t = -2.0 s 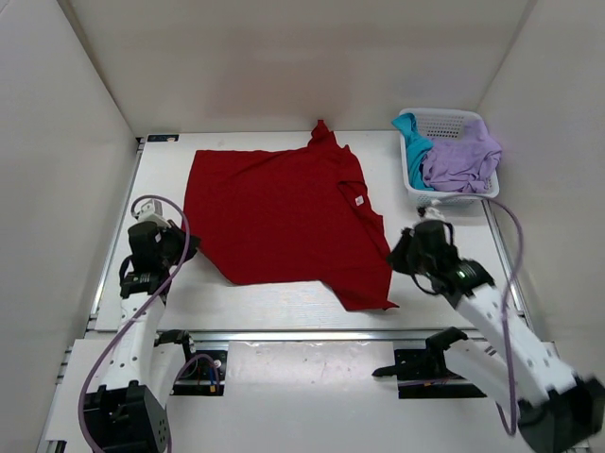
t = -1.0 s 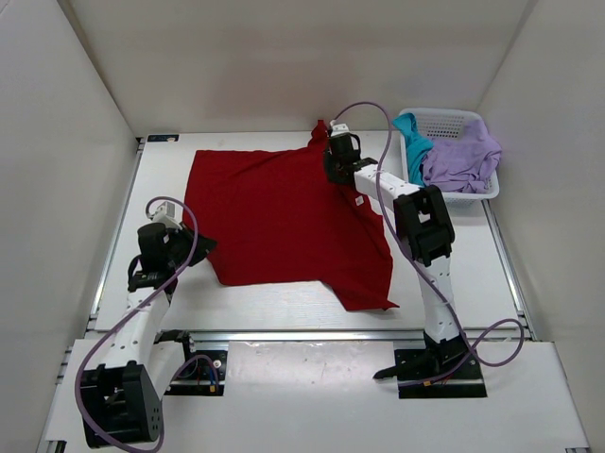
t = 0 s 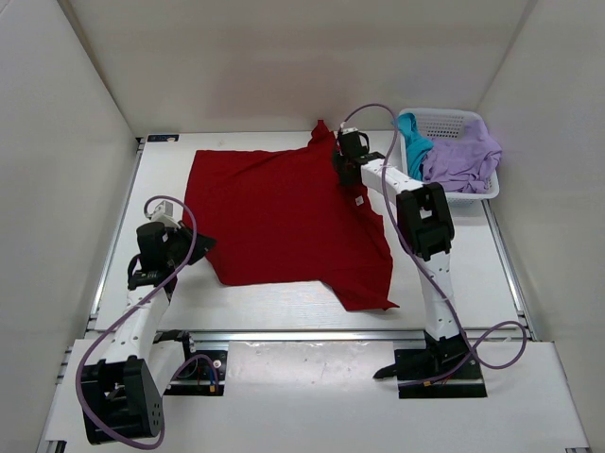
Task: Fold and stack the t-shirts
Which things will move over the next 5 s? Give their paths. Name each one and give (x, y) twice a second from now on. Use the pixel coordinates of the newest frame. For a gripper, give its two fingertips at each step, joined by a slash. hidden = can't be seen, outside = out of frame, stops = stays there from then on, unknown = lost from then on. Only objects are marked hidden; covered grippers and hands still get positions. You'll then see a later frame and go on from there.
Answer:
red t-shirt: (287, 218) (287, 218) (287, 218) (288, 218) (290, 217) (293, 216) (297, 216) (300, 216) stops
robot's left gripper: (213, 240)/(213, 240) (213, 239)/(213, 239) (214, 241)/(214, 241) (214, 242)/(214, 242) (214, 242)/(214, 242) (217, 240)/(217, 240) (236, 238)/(236, 238) (240, 237)/(240, 237) (246, 235)/(246, 235) (247, 235)/(247, 235) (235, 231)/(235, 231)
robot's right gripper: (344, 181)/(352, 179) (334, 183)/(344, 181) (337, 182)/(347, 180) (345, 182)/(347, 181) (385, 172)/(390, 172) (361, 167)/(368, 166) (398, 256)/(402, 257) (399, 287)/(414, 294) (394, 301)/(405, 313) (387, 303)/(392, 309) (394, 274)/(396, 276)

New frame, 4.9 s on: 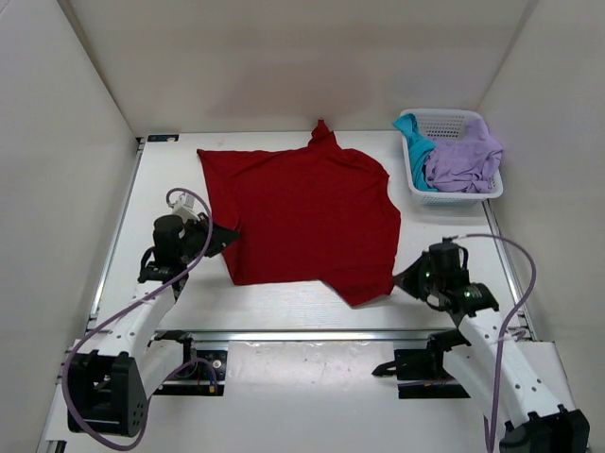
red t-shirt: (302, 215) (299, 204) (295, 196) (292, 200) (288, 206) (284, 206) (286, 200) stops
robot's left gripper: (237, 232)/(237, 232) (193, 222)/(193, 222) (177, 238)/(177, 238) (186, 247)/(186, 247) (189, 273)/(189, 273) (184, 255)/(184, 255) (182, 240)/(182, 240) (182, 231)/(182, 231) (184, 220)/(186, 216) (188, 260)/(191, 255) (192, 257)/(194, 251)
robot's right gripper: (393, 280)/(395, 282) (386, 212)/(388, 213) (387, 183)/(390, 184) (377, 247)/(380, 247) (389, 259)/(391, 260) (382, 197)/(385, 197) (383, 179)/(386, 180) (382, 173)/(385, 174) (377, 177)/(387, 180) (372, 226)/(377, 228) (387, 237)/(398, 244)

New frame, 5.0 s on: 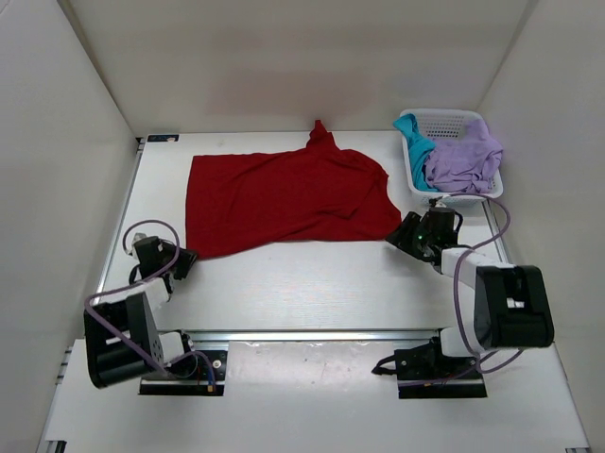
red t-shirt: (287, 196) (290, 199) (292, 204) (293, 213) (293, 218) stops
robot's left gripper: (192, 259)/(195, 253) (188, 237)/(188, 237) (180, 239)/(180, 239) (180, 267)/(183, 261) (177, 238)/(180, 234) (182, 243)/(187, 237) (184, 237)/(186, 235) (185, 238)/(187, 236) (184, 234)/(184, 234) (184, 224)/(184, 224) (186, 221)/(186, 221)
robot's right gripper: (387, 237)/(398, 244) (393, 232)/(395, 234) (396, 266)/(398, 268) (397, 273)/(407, 279) (374, 261)/(382, 264) (369, 264)/(377, 266) stops

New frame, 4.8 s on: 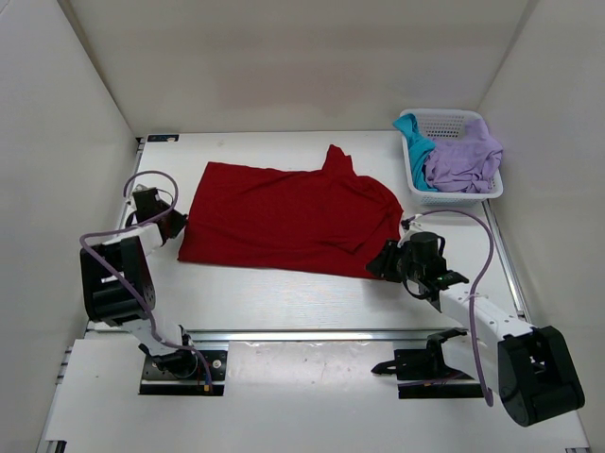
red t-shirt: (293, 218) (293, 218) (293, 218) (293, 218) (293, 218) (293, 223) (294, 236) (295, 243) stops
robot's left gripper: (185, 220)/(185, 220) (175, 215)/(179, 209) (246, 240)/(249, 239) (233, 254)/(236, 252) (243, 251)/(246, 249) (248, 247)/(250, 246) (235, 278)/(237, 275) (244, 221)/(247, 218) (229, 199)/(233, 196) (221, 201)/(224, 199) (215, 194)/(218, 192)
robot's right gripper: (366, 266)/(374, 268) (361, 261)/(370, 263) (350, 247)/(359, 250) (340, 225)/(343, 226) (329, 218)/(338, 218) (331, 257)/(334, 257) (341, 289)/(343, 289) (351, 216)/(354, 217) (358, 173)/(366, 175) (350, 178)/(357, 180) (350, 176)/(353, 177)

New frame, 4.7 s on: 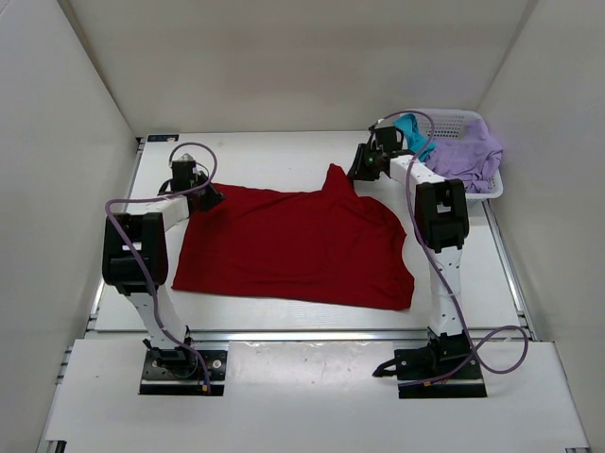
red t-shirt: (295, 243) (296, 243) (297, 242) (297, 242) (297, 242) (296, 243) (295, 248) (294, 259) stops
robot's left gripper: (220, 200)/(223, 198) (206, 190)/(211, 186) (198, 186)/(209, 180) (203, 183)/(209, 180) (205, 183)/(205, 183) (199, 178)/(199, 178) (187, 191)/(187, 191) (179, 206)/(179, 206) (179, 240)/(182, 237) (214, 214)/(219, 210) (236, 237)/(241, 234)
robot's right gripper: (348, 176)/(354, 178) (354, 177)/(356, 178) (370, 162)/(372, 163) (364, 164)/(367, 165) (367, 164)/(369, 164) (374, 169)/(377, 170) (388, 210)/(391, 211) (398, 249)/(400, 249) (387, 282)/(390, 283) (378, 260)/(380, 261) (347, 237)/(362, 238)

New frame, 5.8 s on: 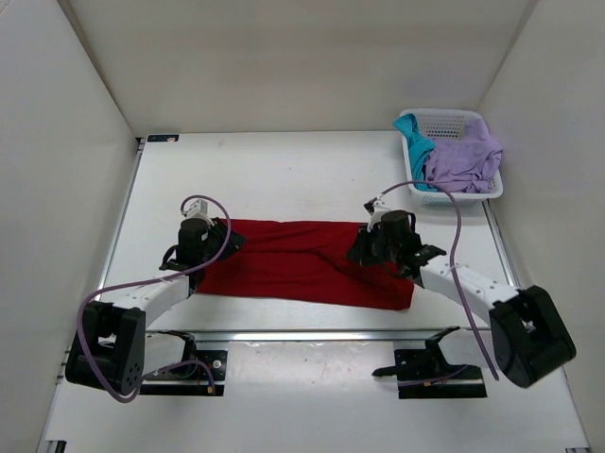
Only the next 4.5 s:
red t-shirt: (294, 261) (294, 262) (294, 262) (294, 262) (294, 262) (294, 262) (294, 263) (294, 263) (291, 256) (283, 241)
robot's left gripper: (240, 240)/(245, 238) (242, 237)/(246, 234) (258, 235)/(262, 233) (312, 278)/(321, 278) (332, 280)/(337, 279) (325, 283)/(334, 283) (332, 286)/(332, 286) (324, 287)/(324, 287) (311, 276)/(320, 276) (269, 250)/(279, 249)
robot's right gripper: (346, 255)/(348, 255) (343, 285)/(349, 284) (362, 264)/(365, 264) (365, 277)/(368, 277) (367, 292)/(369, 292) (369, 287)/(372, 287) (370, 285)/(373, 286) (376, 285)/(378, 285) (366, 264)/(369, 264) (342, 229)/(344, 230)

